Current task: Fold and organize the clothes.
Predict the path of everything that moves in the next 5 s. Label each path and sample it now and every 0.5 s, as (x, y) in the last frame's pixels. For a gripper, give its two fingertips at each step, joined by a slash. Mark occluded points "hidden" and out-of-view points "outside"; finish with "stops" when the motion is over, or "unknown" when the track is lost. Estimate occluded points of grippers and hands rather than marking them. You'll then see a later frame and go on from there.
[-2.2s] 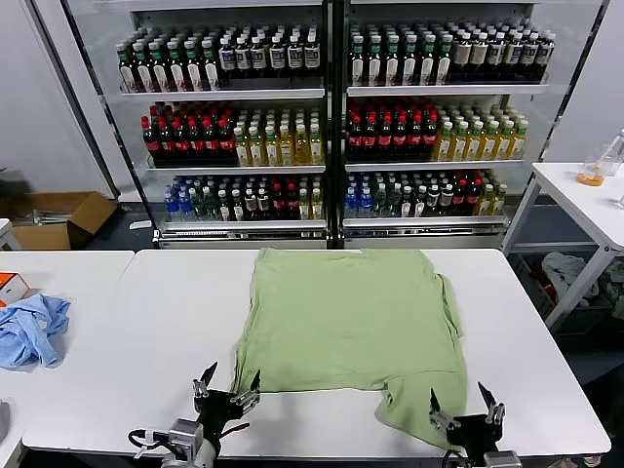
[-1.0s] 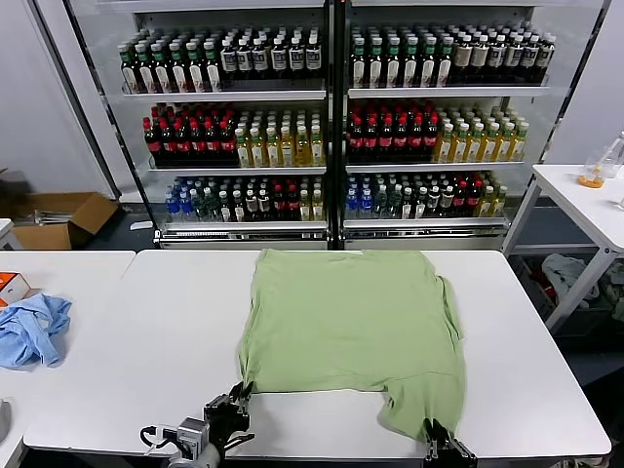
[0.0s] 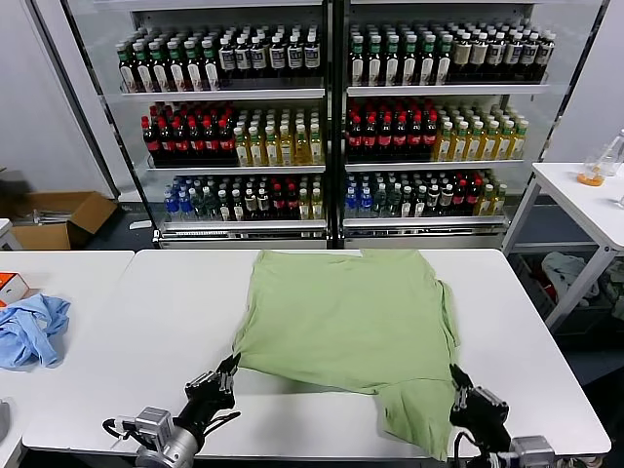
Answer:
light green polo shirt: (356, 329) (356, 329) (357, 330) (357, 331) (357, 329) (354, 322) (351, 307) (349, 300) stops
robot's left gripper: (235, 355)/(238, 355) (239, 354)/(243, 355) (242, 355)/(245, 355) (247, 355)/(250, 356) (248, 351)/(251, 352) (241, 341)/(245, 341) (242, 325)/(245, 326) (243, 310)/(245, 311) (241, 307)/(257, 309) (233, 319)/(267, 324) (243, 326)/(264, 328)
robot's right gripper: (460, 361)/(456, 361) (466, 395)/(448, 396) (469, 431)/(426, 433) (443, 442)/(417, 443) (436, 421)/(433, 421) (461, 357)/(458, 357) (459, 304)/(457, 304) (451, 278)/(449, 279) (455, 282)/(441, 286) (479, 320)/(443, 327) (459, 342)/(437, 345)

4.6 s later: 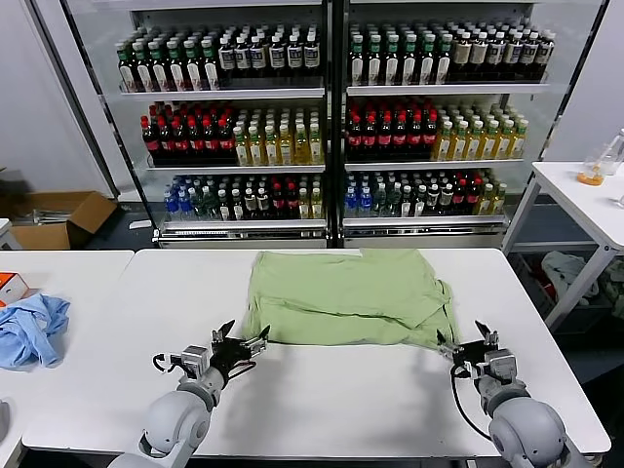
light green polo shirt: (350, 299) (350, 299) (350, 314) (350, 329) (350, 343) (346, 358) stops
robot's left gripper: (234, 320)/(267, 325) (245, 327)/(262, 330) (254, 333)/(256, 333) (248, 343)/(250, 343) (236, 378)/(238, 379) (220, 398)/(231, 401) (192, 350)/(225, 355) (201, 314)/(236, 317) (221, 302)/(254, 304) (229, 305)/(258, 307) (244, 309)/(254, 310)
robot's right gripper: (478, 327)/(441, 333) (456, 343)/(438, 345) (446, 349)/(444, 349) (452, 361)/(449, 361) (463, 390)/(460, 391) (478, 375)/(457, 382) (473, 315)/(433, 323) (441, 278)/(407, 284) (418, 267)/(387, 272) (408, 275)/(380, 279) (397, 281)/(385, 282)

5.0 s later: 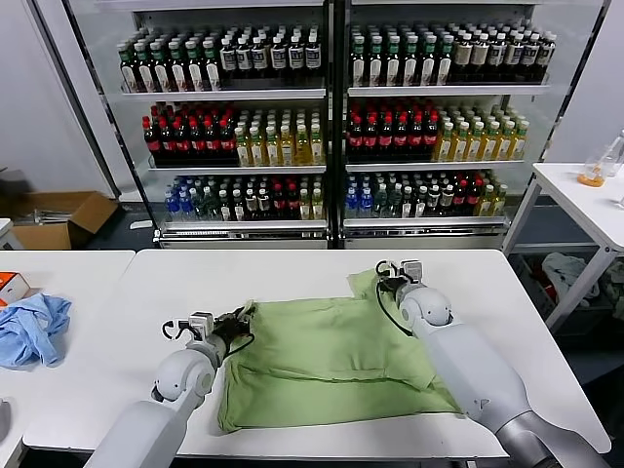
light green polo shirt: (346, 359) (346, 357) (346, 357) (349, 368) (348, 377) (347, 379) (346, 379) (345, 379) (334, 377) (276, 371) (269, 369)
robot's left gripper: (244, 309)/(254, 310) (247, 305)/(249, 305) (244, 304)/(246, 304) (240, 321)/(242, 322) (239, 348)/(241, 348) (228, 352)/(240, 354) (212, 363)/(248, 363) (220, 374)/(244, 373) (231, 370)/(234, 369) (167, 350)/(169, 350) (179, 319)/(182, 318)
robot's right gripper: (397, 281)/(385, 282) (389, 275)/(387, 275) (407, 269)/(405, 269) (437, 294)/(434, 294) (449, 331)/(446, 331) (451, 345)/(434, 346) (456, 350)/(418, 354) (455, 349)/(417, 353) (456, 346)/(418, 350) (456, 339)/(418, 343) (457, 337)/(418, 343)

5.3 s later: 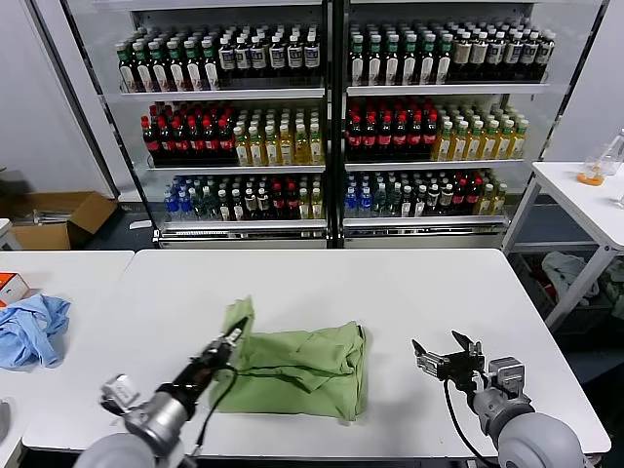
light green polo shirt: (290, 369) (303, 369) (306, 370) (306, 371) (306, 371) (307, 371) (307, 371) (265, 360) (162, 331) (214, 335) (288, 344)
robot's left gripper: (236, 321)/(237, 320) (301, 326)/(302, 325) (322, 340)/(335, 334) (253, 346)/(280, 337) (237, 362)/(267, 357) (250, 359)/(271, 356) (260, 355)/(263, 354) (249, 352)/(251, 350) (144, 303)/(146, 302) (220, 311)/(222, 311) (325, 325)/(327, 325)
robot's right gripper: (457, 334)/(418, 340) (459, 332)/(420, 339) (459, 330)/(421, 337) (459, 331)/(420, 338) (461, 334)/(423, 340) (463, 332)/(424, 339) (465, 329)/(425, 337) (464, 325)/(425, 333) (460, 320)/(421, 327) (468, 317)/(428, 324) (474, 317)/(434, 323)

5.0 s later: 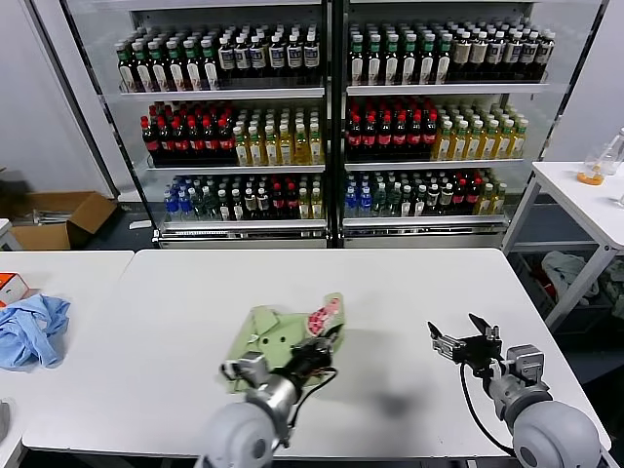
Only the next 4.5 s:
light green polo shirt: (288, 344) (321, 349) (325, 351) (328, 349) (342, 341) (357, 332) stops
robot's left gripper: (325, 325)/(327, 325) (375, 327)/(389, 329) (339, 319)/(372, 322) (257, 319)/(292, 319) (235, 323)/(270, 322) (232, 322)/(268, 321) (227, 317)/(263, 317) (216, 315)/(254, 314) (210, 322)/(250, 322) (209, 325)/(249, 326)
robot's right gripper: (474, 317)/(434, 323) (475, 315)/(435, 321) (450, 316)/(412, 322) (395, 320)/(365, 324) (380, 312)/(370, 313) (398, 297)/(396, 297) (417, 281)/(405, 283) (458, 283)/(421, 289) (474, 301)/(431, 307) (475, 303)/(430, 309)

